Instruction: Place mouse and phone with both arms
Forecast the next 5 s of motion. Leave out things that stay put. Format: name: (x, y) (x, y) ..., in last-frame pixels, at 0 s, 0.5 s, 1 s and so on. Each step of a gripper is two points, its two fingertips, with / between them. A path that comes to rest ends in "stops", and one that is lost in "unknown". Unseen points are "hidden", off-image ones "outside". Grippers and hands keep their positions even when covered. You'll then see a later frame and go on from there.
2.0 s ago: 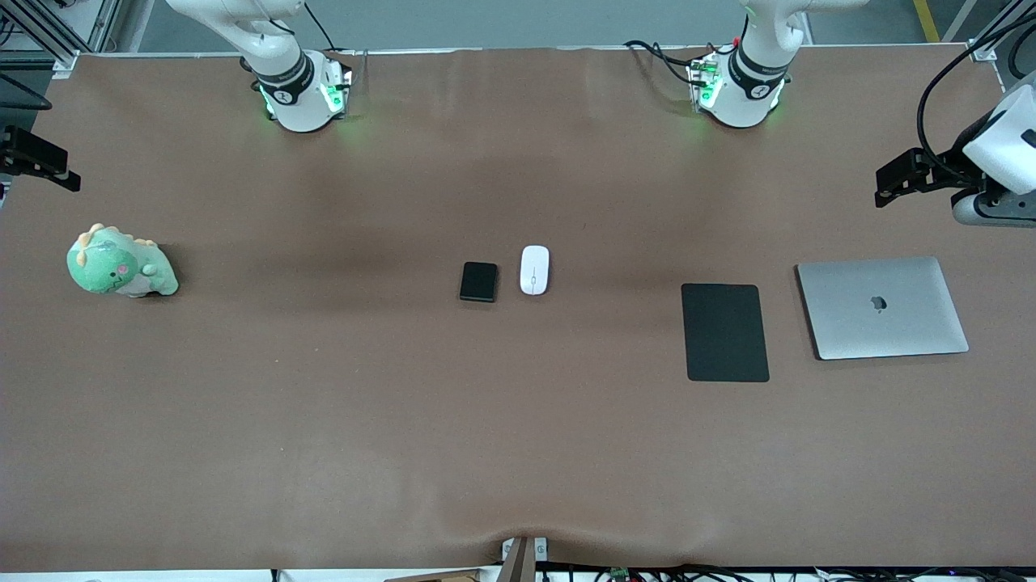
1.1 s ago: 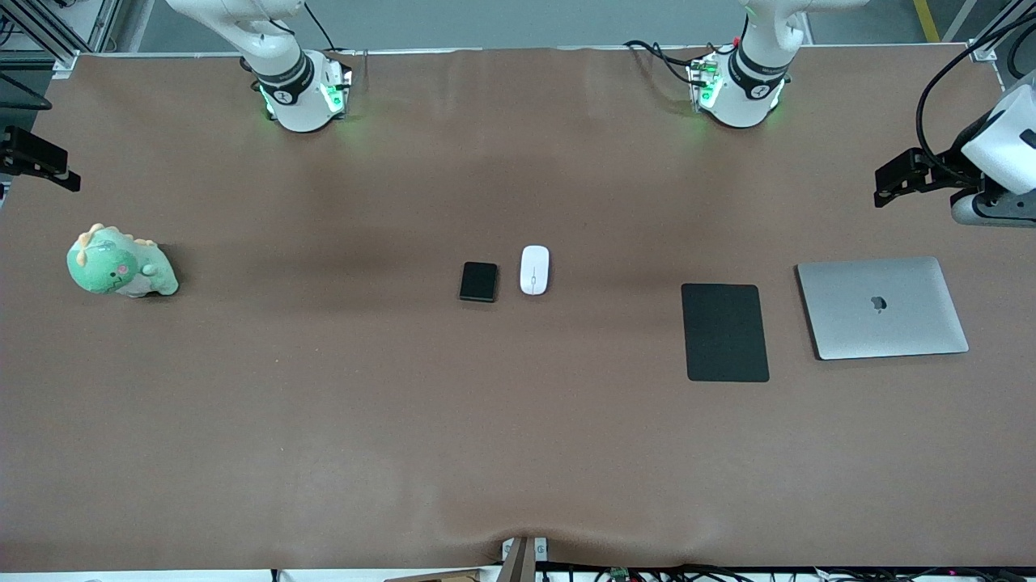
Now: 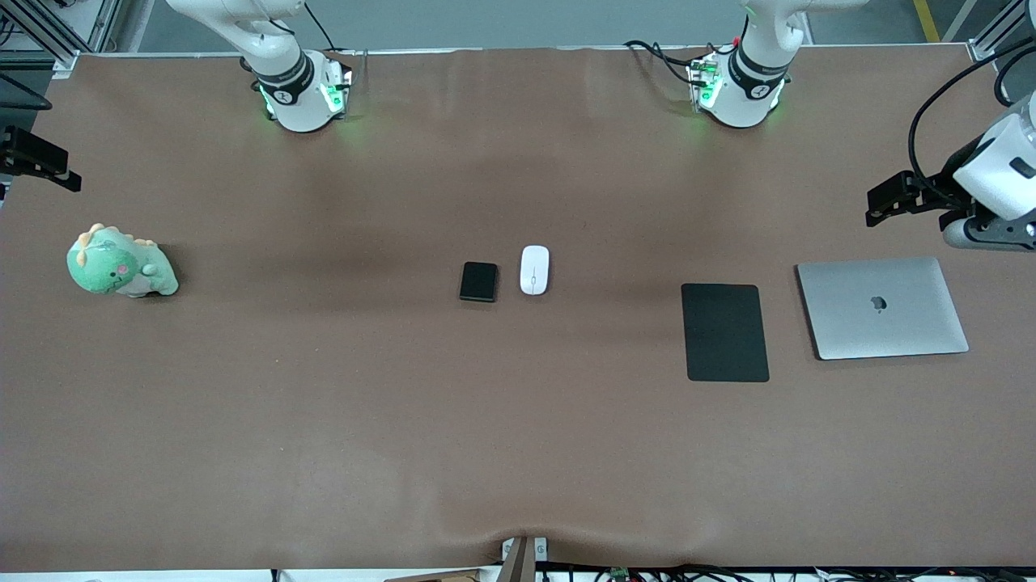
robot's left gripper: (871, 222)/(939, 226) (829, 249)/(891, 251) (720, 262)/(780, 260) (590, 252)/(645, 249) (536, 262)/(586, 258) (522, 267)/(568, 268) (525, 268)/(566, 270) (518, 273)/(558, 275) (518, 274)/(558, 276) (520, 274)/(546, 274) (520, 281)/(546, 280)
robot's right gripper: (6, 193)/(77, 185) (6, 193)/(77, 185) (6, 194)/(77, 186) (6, 194)/(77, 186) (7, 194)/(78, 186) (10, 197)/(80, 189) (10, 197)/(81, 189) (10, 197)/(81, 189) (12, 198)/(82, 190) (16, 200)/(86, 191) (36, 216)/(102, 208)

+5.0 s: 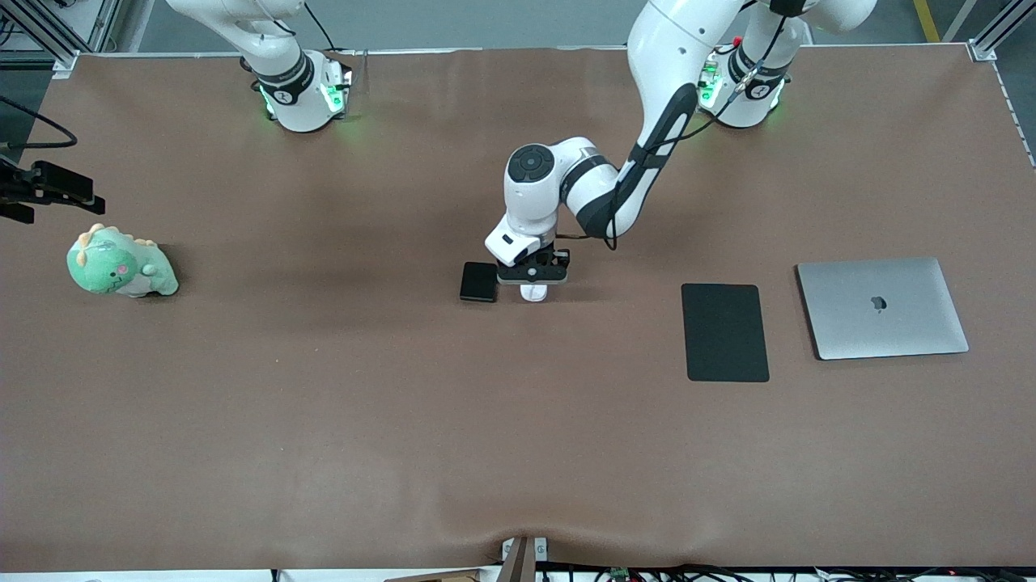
white computer mouse: (534, 276) (576, 299) (610, 317) hidden hidden (748, 349) (738, 346) (729, 344) stops
robot's left gripper: (520, 280)/(546, 280) (553, 299)/(583, 297) (621, 333)/(652, 329) (685, 347)/(716, 346) (719, 356)/(748, 351) (737, 356)/(765, 352) (733, 342)/(762, 343) (716, 345)/(744, 346) (709, 347)/(736, 347) (704, 345)/(746, 345) (720, 336)/(767, 336)
robot's right gripper: (35, 216)/(101, 207) (63, 245)/(127, 234) (122, 278)/(181, 262) (189, 277)/(242, 256) (241, 263)/(293, 250) (295, 263)/(347, 255) (352, 256)/(401, 251) (406, 253)/(452, 253) (435, 264)/(478, 264) (450, 278)/(491, 276) (456, 281)/(496, 279)

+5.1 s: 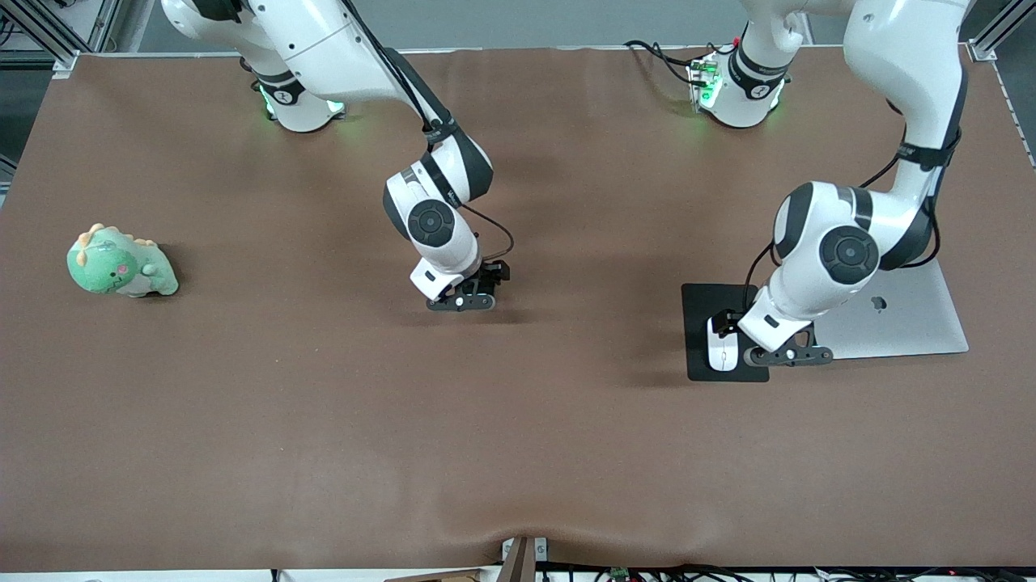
small black phone: (479, 281) (479, 281) (459, 283) (411, 288) (364, 292) (316, 294) (257, 291) (222, 280) (230, 275) stops
robot's left gripper: (723, 335)/(770, 334) (747, 310)/(799, 308) (791, 276)/(852, 272) (835, 235)/(900, 232) (852, 193)/(921, 195) (877, 183)/(948, 188) (884, 190)/(954, 194) stops
robot's right gripper: (457, 282)/(497, 280) (463, 280)/(498, 278) (460, 275)/(494, 275) (418, 266)/(456, 269) (346, 287)/(383, 294) (299, 287)/(335, 293) (243, 286)/(277, 289) (207, 276)/(238, 275) (216, 269)/(247, 268) stops

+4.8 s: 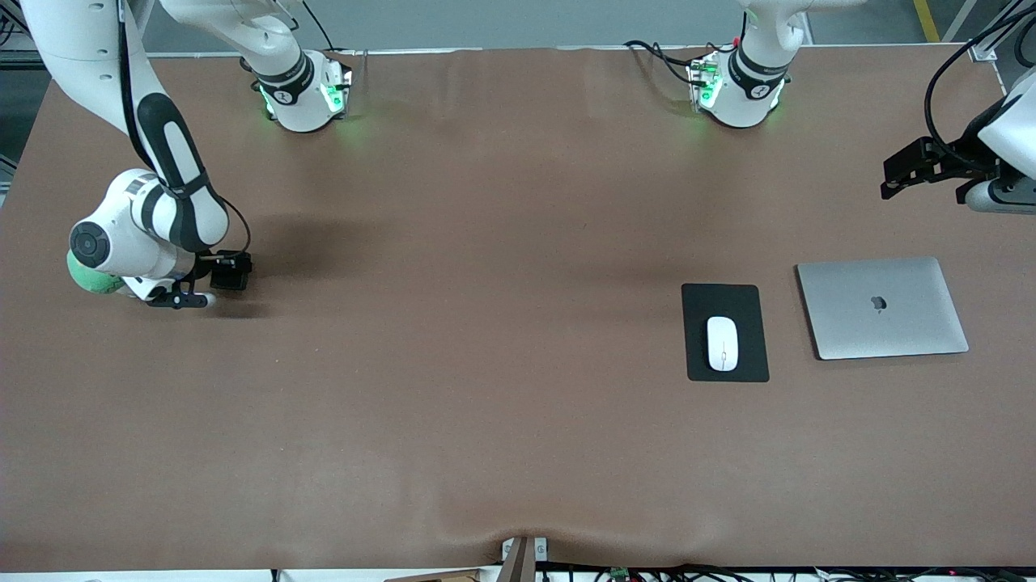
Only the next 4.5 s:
robot's right gripper: (216, 266)/(247, 266) (213, 268)/(250, 267) (175, 308)/(215, 298) (104, 347)/(155, 330) (25, 316)/(84, 293) outside/(54, 212) (24, 191)/(89, 176) (27, 183)/(96, 167) (23, 185)/(92, 167) (17, 184)/(87, 166)

